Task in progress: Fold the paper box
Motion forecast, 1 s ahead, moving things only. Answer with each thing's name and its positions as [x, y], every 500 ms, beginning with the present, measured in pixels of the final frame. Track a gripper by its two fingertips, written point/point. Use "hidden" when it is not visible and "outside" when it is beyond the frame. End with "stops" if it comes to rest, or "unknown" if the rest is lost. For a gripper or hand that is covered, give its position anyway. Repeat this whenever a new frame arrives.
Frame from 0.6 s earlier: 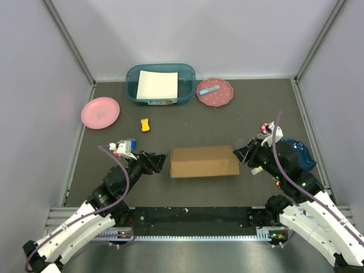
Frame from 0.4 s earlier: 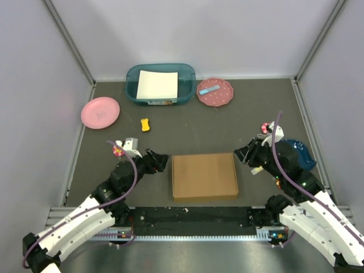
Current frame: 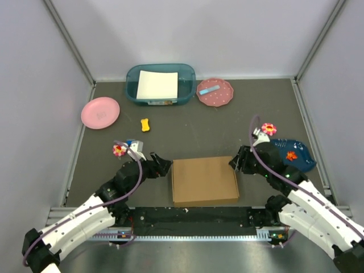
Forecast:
brown cardboard box: [205, 181] [204, 180] [199, 159]
robot's left gripper: [158, 162]/[171, 161] [168, 176]/[177, 176] [168, 154]/[176, 153]
robot's right gripper: [230, 162]/[239, 163] [225, 172]/[233, 173] [221, 151]/[227, 152]

